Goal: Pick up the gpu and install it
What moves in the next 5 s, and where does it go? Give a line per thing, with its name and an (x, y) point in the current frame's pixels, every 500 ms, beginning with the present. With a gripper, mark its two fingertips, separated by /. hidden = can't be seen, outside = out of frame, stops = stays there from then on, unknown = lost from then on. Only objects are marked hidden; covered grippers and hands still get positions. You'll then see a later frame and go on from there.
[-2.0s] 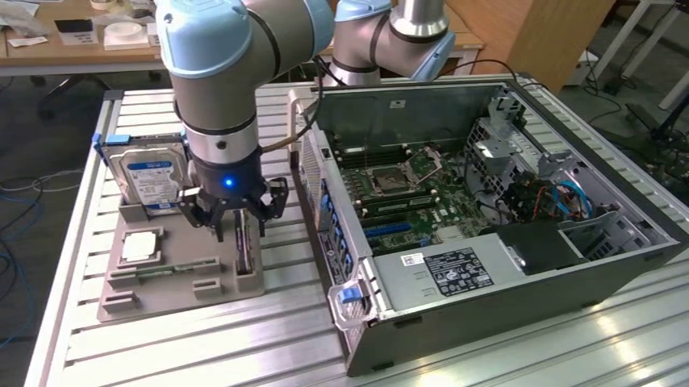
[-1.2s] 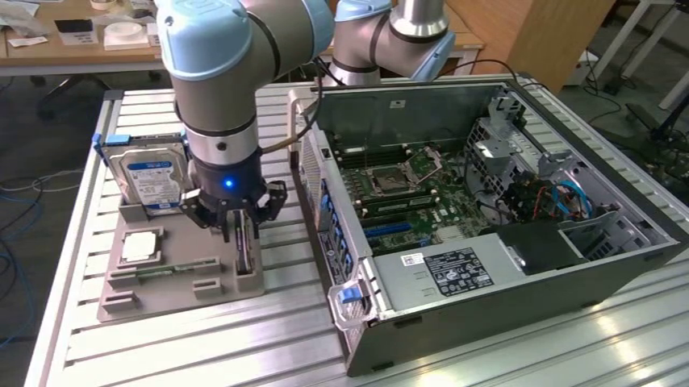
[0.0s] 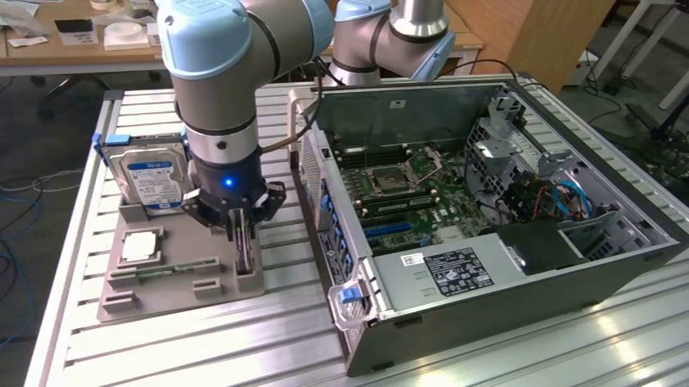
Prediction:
black graphics card: (243, 235) (243, 235) (242, 235) (242, 235) (242, 232) (241, 229) (241, 226) (240, 224) (239, 220) (238, 217) (237, 214)
gripper: (252, 235)/(231, 237) (249, 236)/(234, 237) (248, 236)/(235, 237) (248, 235)/(235, 237) (247, 233)/(235, 234) (247, 229)/(234, 230) (246, 226)/(233, 228) (246, 223)/(233, 225) (246, 220)/(232, 221) stops

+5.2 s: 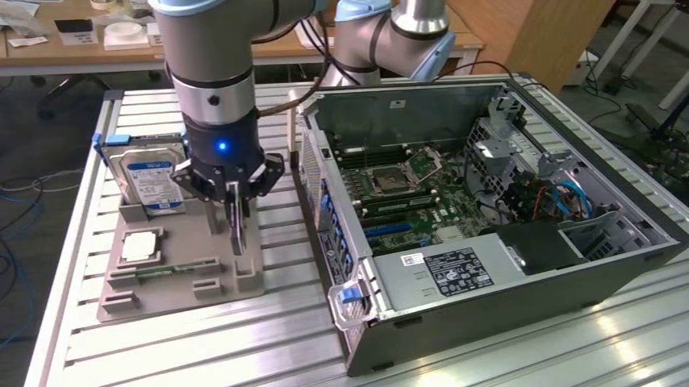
black graphics card: (237, 213) (236, 206) (235, 198) (234, 190) (231, 182) (230, 171) (228, 160) (226, 148) (223, 135) (221, 121) (218, 107)
gripper: (245, 213)/(231, 214) (244, 206)/(230, 207) (242, 198)/(228, 199) (241, 190)/(227, 191) (240, 182)/(225, 183) (239, 172)/(223, 173) (237, 162)/(221, 163) (236, 151)/(220, 152) (234, 139)/(217, 140) (232, 126)/(215, 126) (231, 113)/(213, 114)

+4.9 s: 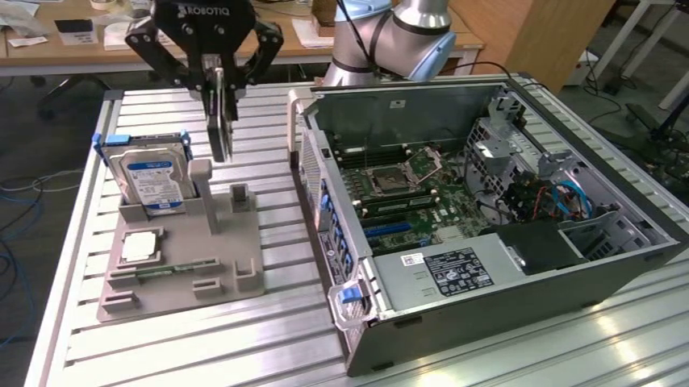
black graphics card: (219, 110) (218, 102) (219, 101) (227, 100) (237, 99) (248, 98) (258, 98) (269, 97) (283, 96) (293, 95) (303, 94)
gripper: (231, 116)/(213, 116) (230, 109)/(212, 109) (231, 108)/(213, 109) (238, 108)/(220, 108) (246, 107)/(228, 108) (256, 106)/(238, 107) (266, 106)/(249, 106) (276, 105)/(259, 105) (287, 104)/(270, 105) (298, 103)/(281, 104) (307, 103)/(290, 103)

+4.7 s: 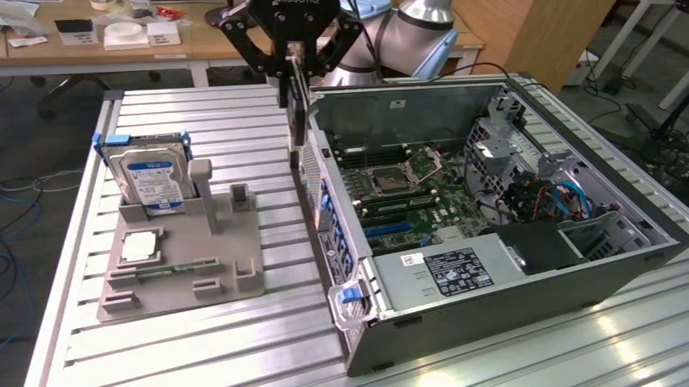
black graphics card: (297, 95) (307, 94) (317, 93) (328, 93) (341, 92) (369, 91) (375, 91) (378, 91) (379, 90) (383, 90) (388, 90)
gripper: (301, 103)/(285, 104) (311, 102)/(294, 103) (320, 101)/(304, 102) (329, 101)/(313, 102) (337, 100)/(322, 101) (361, 98)/(346, 99) (373, 98)/(359, 98) (374, 98)/(359, 98) (375, 97)/(361, 98) (379, 97)/(365, 98) (384, 97)/(369, 98)

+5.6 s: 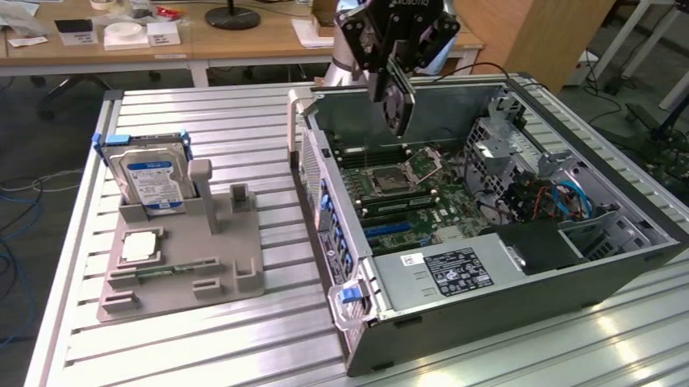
black graphics card: (393, 90) (398, 90) (404, 89) (408, 89) (412, 89) (414, 89) (420, 89) (428, 90) (436, 90) (446, 90) (460, 90)
gripper: (389, 97)/(375, 97) (393, 96)/(379, 97) (398, 96)/(384, 97) (402, 96)/(388, 97) (405, 96)/(391, 97) (408, 96)/(394, 96) (411, 96)/(397, 96) (415, 95)/(402, 96) (426, 95)/(413, 96) (440, 94)/(427, 95) (454, 94)/(441, 94)

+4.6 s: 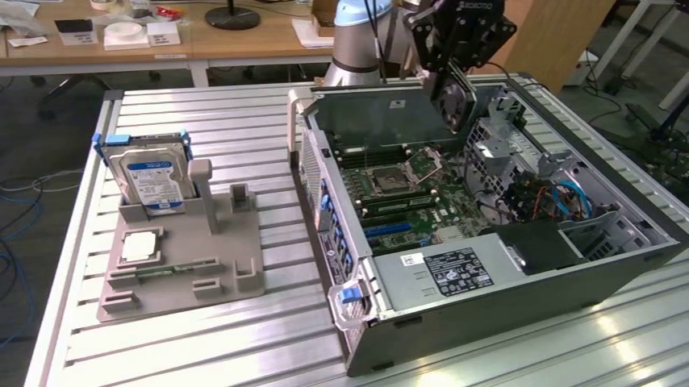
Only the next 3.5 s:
black graphics card: (449, 90) (463, 90) (472, 89) (479, 88) stops
gripper: (443, 94)/(430, 95) (456, 94)/(444, 94) (467, 93)/(455, 94) stops

